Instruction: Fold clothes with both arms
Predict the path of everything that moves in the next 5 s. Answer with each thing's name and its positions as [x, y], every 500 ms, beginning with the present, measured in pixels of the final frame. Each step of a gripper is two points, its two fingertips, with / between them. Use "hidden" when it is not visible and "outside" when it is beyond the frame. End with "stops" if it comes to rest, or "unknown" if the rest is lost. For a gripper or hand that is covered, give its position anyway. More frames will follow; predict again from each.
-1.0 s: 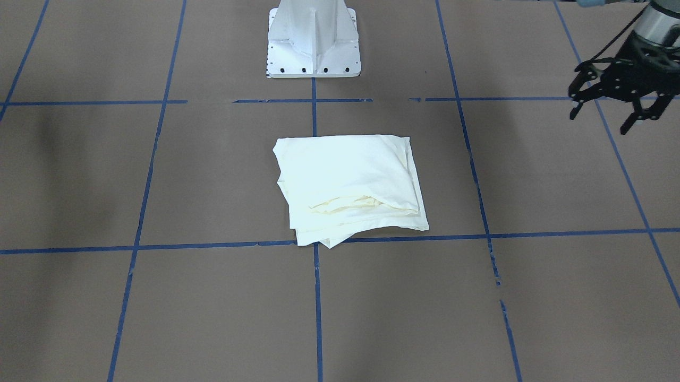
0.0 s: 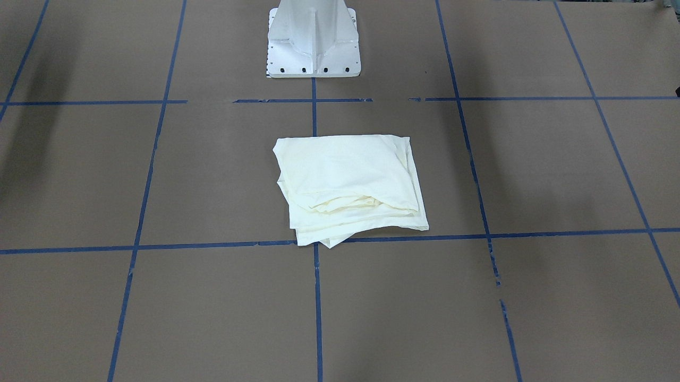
robot's left gripper: outside/[679, 96] outside outside/[676, 82] stops

